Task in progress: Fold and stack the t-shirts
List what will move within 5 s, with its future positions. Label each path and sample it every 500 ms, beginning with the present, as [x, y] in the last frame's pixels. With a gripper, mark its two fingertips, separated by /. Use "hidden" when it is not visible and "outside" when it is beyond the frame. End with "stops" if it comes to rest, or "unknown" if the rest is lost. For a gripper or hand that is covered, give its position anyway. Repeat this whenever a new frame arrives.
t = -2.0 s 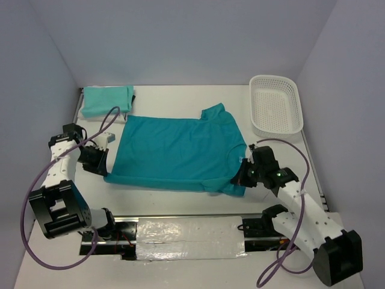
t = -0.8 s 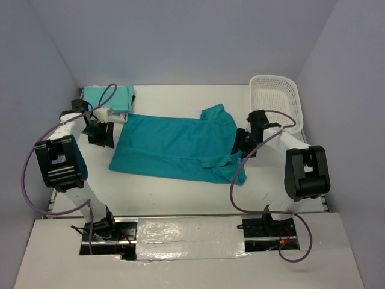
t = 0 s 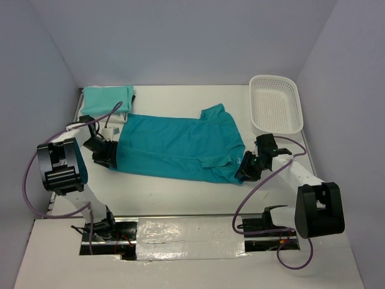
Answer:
teal t-shirt: [181, 148] [181, 148] [181, 148] [181, 148] [180, 156] [179, 162] stops
robot's left gripper: [110, 167]/[116, 167] [115, 170]/[115, 170] [115, 172]/[115, 172] [114, 172]/[114, 172] [109, 185]/[109, 185] [95, 165]/[104, 170] [196, 171]/[193, 183] [208, 180]/[206, 189] [205, 182]/[205, 182] [200, 159]/[200, 159] [198, 167]/[198, 167]
robot's right gripper: [235, 176]/[240, 179] [241, 174]/[241, 174] [240, 167]/[250, 173] [235, 181]/[243, 187] [240, 189]/[240, 189] [241, 182]/[249, 190] [233, 159]/[240, 163] [228, 163]/[235, 167] [227, 166]/[231, 169] [230, 156]/[235, 159] [227, 173]/[227, 173]

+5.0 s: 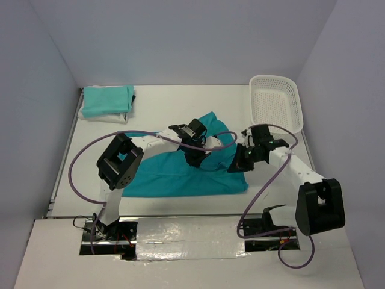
robot's left gripper: [198, 167]/[198, 167] [198, 167]/[198, 167] [194, 162]/[195, 164] [186, 152]/[189, 155] [102, 158]/[118, 165] [103, 189]/[106, 190] [105, 194]/[106, 195] [93, 172]/[105, 176] [104, 139]/[116, 139] [108, 140]/[121, 140] [123, 136]/[123, 136]
robot's right gripper: [228, 170]/[228, 170] [219, 172]/[219, 172] [217, 162]/[217, 162] [219, 148]/[222, 151] [230, 179]/[245, 187] [235, 187]/[237, 188] [236, 193]/[238, 194] [232, 157]/[248, 165] [216, 116]/[231, 121] [208, 122]/[222, 127] [209, 124]/[209, 124]

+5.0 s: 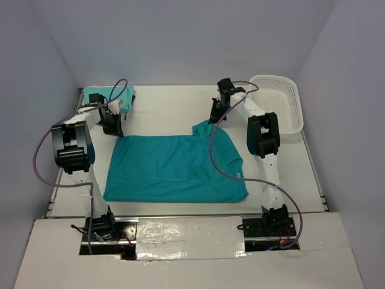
teal t-shirt: [179, 167] [178, 171] [176, 175] [175, 178] [175, 178] [175, 178] [175, 178] [174, 182] stops
robot's left gripper: [123, 136]/[123, 136] [118, 136]/[118, 136] [113, 158]/[113, 158] [112, 163]/[112, 163] [99, 166]/[112, 175] [125, 135]/[125, 135] [122, 160]/[122, 160] [120, 151]/[120, 151] [180, 152]/[182, 162] [197, 182]/[197, 192] [196, 185]/[196, 185]
robot's right gripper: [209, 124]/[209, 124] [217, 127]/[217, 127] [224, 164]/[224, 164] [223, 169]/[223, 169] [222, 181]/[233, 183] [218, 158]/[218, 158] [199, 159]/[199, 159] [192, 179]/[192, 179] [211, 172]/[216, 173] [220, 185]/[227, 188] [224, 187]/[224, 187]

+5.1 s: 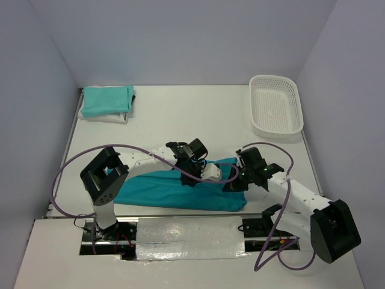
teal t-shirt: [174, 183] [174, 183] [174, 183] [174, 183] [174, 183] [172, 180] [168, 168] [173, 149] [174, 144] stops
robot's left gripper: [194, 186]/[194, 186] [190, 182]/[187, 195] [185, 157]/[184, 173] [128, 146]/[141, 154] [105, 144]/[121, 150] [105, 146]/[121, 151] [95, 146]/[112, 150] [92, 145]/[109, 149] [86, 141]/[105, 146] [62, 138]/[89, 141] [71, 143]/[94, 149]
robot's right gripper: [223, 190]/[223, 190] [218, 196]/[223, 198] [212, 179]/[212, 179] [207, 196]/[207, 196] [228, 184]/[239, 191] [235, 198]/[240, 202] [234, 173]/[234, 173] [211, 101]/[221, 105] [218, 79]/[234, 88] [174, 186]/[186, 190] [154, 193]/[163, 199]

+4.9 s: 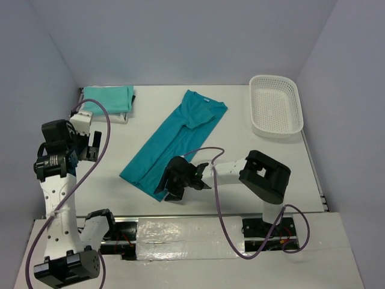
teal t-shirt: [174, 144] [176, 145] [187, 149] [192, 151] [193, 151] [192, 149] [192, 134] [192, 132] stops
robot's left gripper: [70, 145]/[94, 149] [80, 140]/[102, 147] [150, 136]/[158, 154] [162, 186]/[147, 199] [175, 188]/[165, 197] [170, 193]/[170, 193] [174, 143]/[174, 143] [173, 132]/[173, 132] [169, 128]/[173, 137] [161, 119]/[168, 126] [149, 117]/[158, 123]
robot's right gripper: [155, 193]/[165, 199] [160, 199]/[160, 199] [195, 204]/[195, 204] [212, 204]/[212, 204] [209, 202]/[209, 202] [211, 197]/[211, 197] [210, 157]/[210, 157] [209, 141]/[209, 141] [212, 138]/[217, 140] [204, 133]/[205, 133] [188, 148]/[188, 148]

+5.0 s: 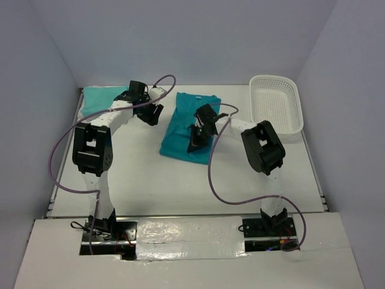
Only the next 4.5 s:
teal t-shirt: [192, 130] [192, 126] [192, 125] [193, 125] [193, 126] [190, 135] [187, 167] [187, 162] [188, 154] [189, 151]
robot's left gripper: [150, 117]/[158, 123] [149, 117]/[157, 123] [169, 137]/[166, 150] [166, 144]/[162, 156] [166, 147]/[166, 147] [165, 161]/[165, 161] [155, 184]/[155, 184] [162, 147]/[162, 147] [168, 133]/[169, 134] [161, 110]/[167, 114]
robot's right gripper: [188, 151]/[188, 151] [192, 127]/[192, 127] [205, 110]/[213, 113] [205, 157]/[214, 162] [203, 156]/[204, 156] [205, 166]/[205, 166] [207, 191]/[207, 191] [210, 158]/[210, 158] [210, 143]/[213, 145] [217, 126]/[222, 129]

